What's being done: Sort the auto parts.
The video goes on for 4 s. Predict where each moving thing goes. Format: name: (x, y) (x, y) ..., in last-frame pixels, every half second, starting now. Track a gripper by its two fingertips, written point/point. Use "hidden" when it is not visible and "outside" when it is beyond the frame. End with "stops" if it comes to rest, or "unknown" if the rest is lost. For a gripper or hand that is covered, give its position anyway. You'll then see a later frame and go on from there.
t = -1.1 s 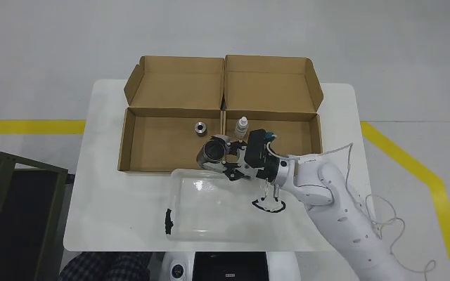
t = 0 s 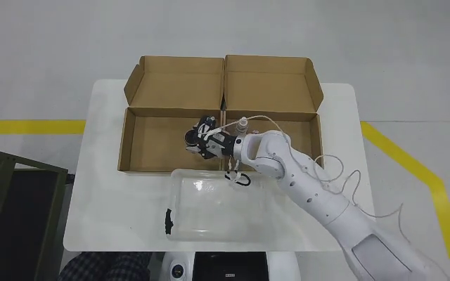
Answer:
dark cylindrical metal sleeve: (193, 139) (198, 146) stops
robot's right gripper: (187, 148)/(195, 131) (191, 152)/(198, 135) (191, 154)/(198, 136) (186, 158)/(197, 130) (190, 156)/(205, 120) (231, 157)/(259, 117) (268, 166)/(307, 133) (295, 180)/(341, 154) (306, 183)/(353, 159)

